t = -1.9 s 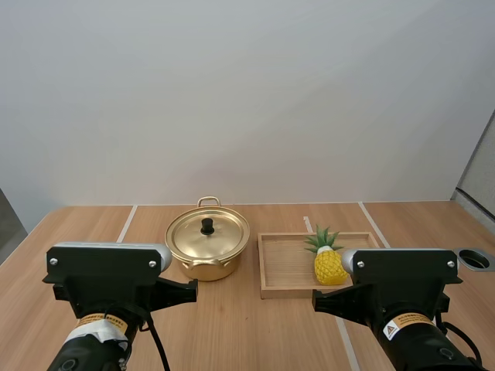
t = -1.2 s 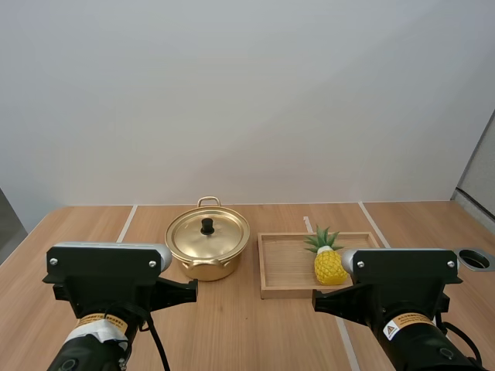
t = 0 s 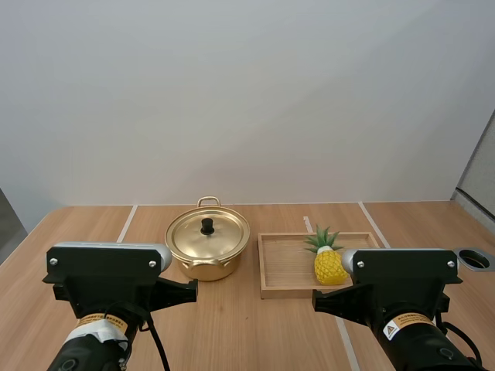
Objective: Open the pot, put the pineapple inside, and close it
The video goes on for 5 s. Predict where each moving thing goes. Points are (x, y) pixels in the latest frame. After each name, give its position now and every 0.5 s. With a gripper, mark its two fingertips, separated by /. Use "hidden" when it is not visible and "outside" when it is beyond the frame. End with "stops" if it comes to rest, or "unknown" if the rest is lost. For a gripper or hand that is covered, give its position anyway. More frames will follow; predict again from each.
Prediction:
robot's left gripper: (149, 251)/(149, 251) (149, 251)/(149, 251) (149, 251)/(149, 251) (148, 245)/(148, 245) (126, 182)/(126, 182) (70, 61)/(70, 61) outside outside outside outside outside
robot's right gripper: (357, 270)/(357, 270) (357, 270)/(357, 270) (357, 270)/(357, 270) (358, 260)/(358, 260) (378, 196)/(378, 196) (440, 63)/(440, 63) outside outside outside outside outside

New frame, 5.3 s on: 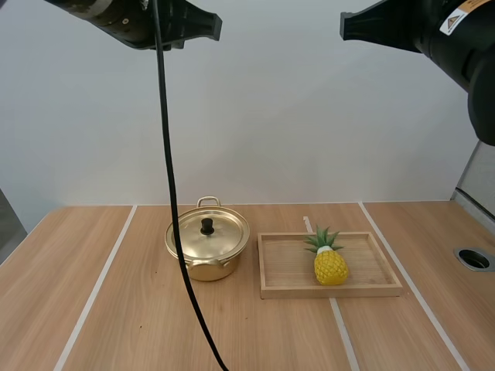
robot's left gripper: (178, 36)/(178, 36) (183, 67)/(183, 67) (177, 70)/(182, 71) (151, 77)/(196, 89) (167, 119)/(206, 127) (175, 170)/(210, 176) (181, 200)/(214, 205) (188, 213)/(219, 217) (191, 220)/(221, 224) stops
robot's right gripper: outside (401, 3)/(401, 3) (400, 8)/(400, 8) (399, 9)/(399, 9) (395, 34)/(395, 34) (394, 35)/(394, 35) (392, 38)/(392, 38) stops

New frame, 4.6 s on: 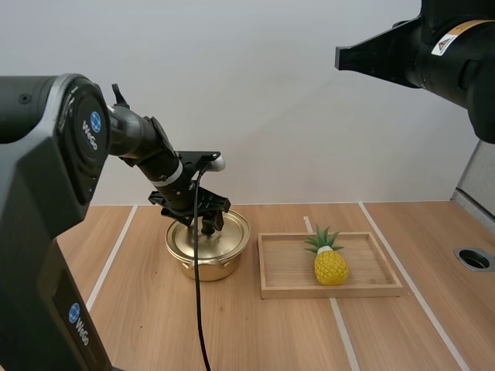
gold pot lid: (209, 233) (217, 232) (222, 231) (223, 231) (223, 231) (223, 231) (223, 231) (223, 231) (223, 228) (216, 188) (193, 92)
robot's left gripper: (192, 222)/(222, 225) (193, 223)/(223, 226) (197, 233)/(226, 235) (197, 223)/(227, 225) (202, 217)/(231, 219) (213, 215)/(241, 219) (211, 217)/(239, 223) (211, 217)/(238, 222) (217, 223)/(228, 225) (213, 186)/(225, 188) (184, 86)/(199, 89)

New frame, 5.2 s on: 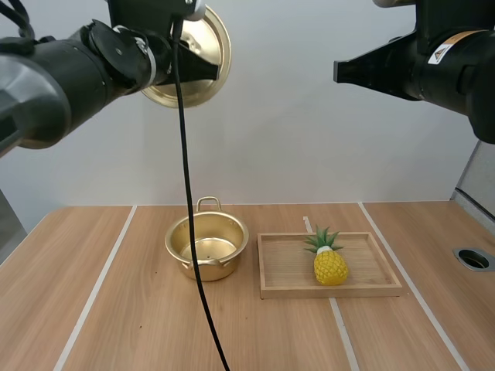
gold pot lid: (181, 54) (135, 0) hidden hidden hidden hidden hidden hidden hidden hidden hidden
robot's left gripper: (168, 47)/(185, 51) outside outside outside outside outside outside outside stops
robot's right gripper: (387, 58)/(387, 58) (381, 68)/(381, 68) (378, 77)/(378, 77) (356, 121)/(356, 121) (341, 133)/(351, 131) (324, 150)/(366, 145) (314, 190)/(353, 185) (312, 238)/(349, 232) (311, 256)/(345, 250) (310, 262)/(343, 257) (310, 268)/(341, 263)

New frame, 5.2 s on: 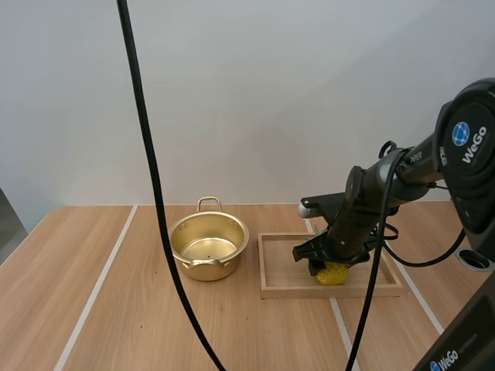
toy pineapple: (329, 260) (331, 222) (350, 144) (363, 98) (350, 102) (316, 113) (275, 128) (244, 158) (234, 181) (223, 205) (212, 229)
robot's right gripper: (311, 267)/(340, 262) (311, 234)/(341, 229) (321, 155)/(358, 153) (334, 107)/(377, 109) (320, 116)/(360, 120) (289, 128)/(326, 128) (255, 142)/(288, 138) (227, 173)/(255, 165) (200, 204)/(226, 194) (199, 229)/(224, 221) (196, 237)/(221, 234)

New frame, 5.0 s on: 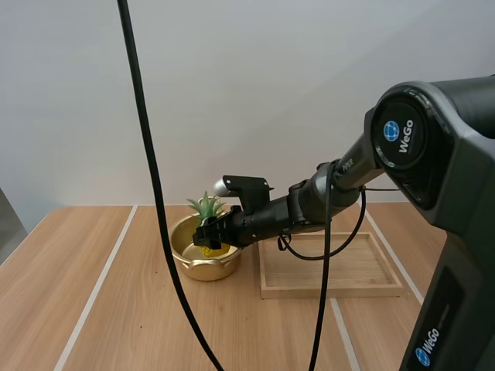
gold pot lid: hidden hidden hidden hidden hidden hidden (155, 0) (163, 2) (177, 17) (194, 86) (200, 141)
toy pineapple: (212, 229) (209, 228) (207, 228) (205, 234) (202, 243) stops
robot's left gripper: outside outside outside outside outside outside outside outside (164, 6)/(184, 10) (187, 78)/(203, 81) (189, 147)/(204, 150)
robot's right gripper: (196, 237)/(221, 234) (187, 240)/(212, 235) (191, 240)/(216, 235) (193, 240)/(222, 234) (192, 222)/(222, 216) (194, 186)/(220, 181) (241, 143)/(241, 143) (321, 75)/(321, 75) (371, 38)/(371, 38) (374, 34)/(374, 34) (374, 34)/(374, 34)

